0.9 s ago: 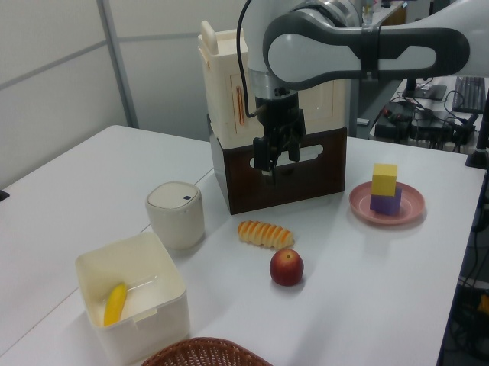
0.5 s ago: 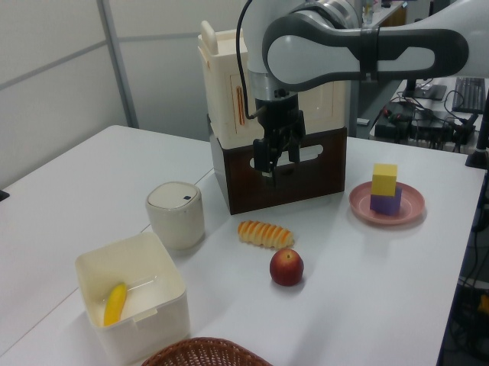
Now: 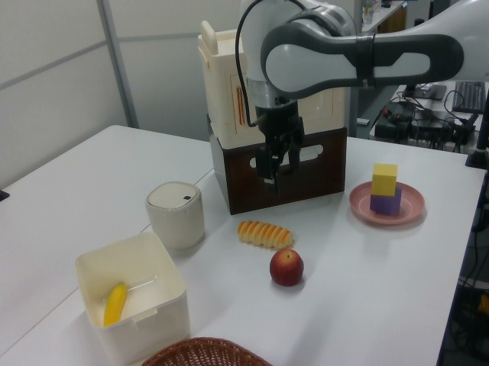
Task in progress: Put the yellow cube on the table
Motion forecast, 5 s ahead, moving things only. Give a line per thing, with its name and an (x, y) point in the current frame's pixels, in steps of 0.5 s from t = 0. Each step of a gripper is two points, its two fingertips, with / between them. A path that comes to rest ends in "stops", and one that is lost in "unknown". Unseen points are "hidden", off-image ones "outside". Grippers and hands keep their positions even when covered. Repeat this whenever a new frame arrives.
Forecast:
yellow cube: (384, 180) (384, 180) (384, 180) (384, 180) (384, 180) (384, 180) (384, 180) (383, 179) (374, 169) (306, 183) (240, 258)
gripper: (294, 168)/(274, 190) (291, 188)/(272, 211) (293, 195)/(275, 218) (291, 204)/(276, 225) (301, 191)/(285, 211) (366, 144)/(359, 163) (398, 159)/(401, 176) (396, 171)/(399, 187) (390, 165)/(391, 175) (323, 177)/(321, 190) (254, 235)/(249, 255)

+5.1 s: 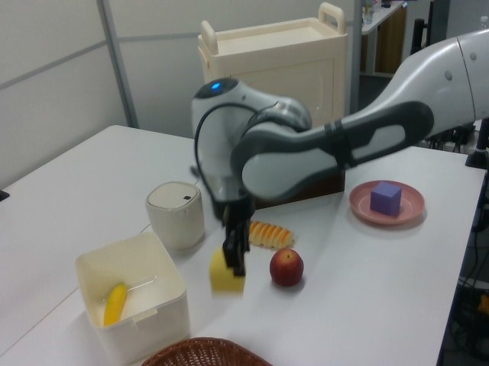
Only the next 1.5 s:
yellow cube: (227, 272) (245, 308) stops
gripper: (245, 250)/(240, 273) (230, 306)/(226, 340) (240, 273)/(231, 308) (277, 185)/(258, 210)

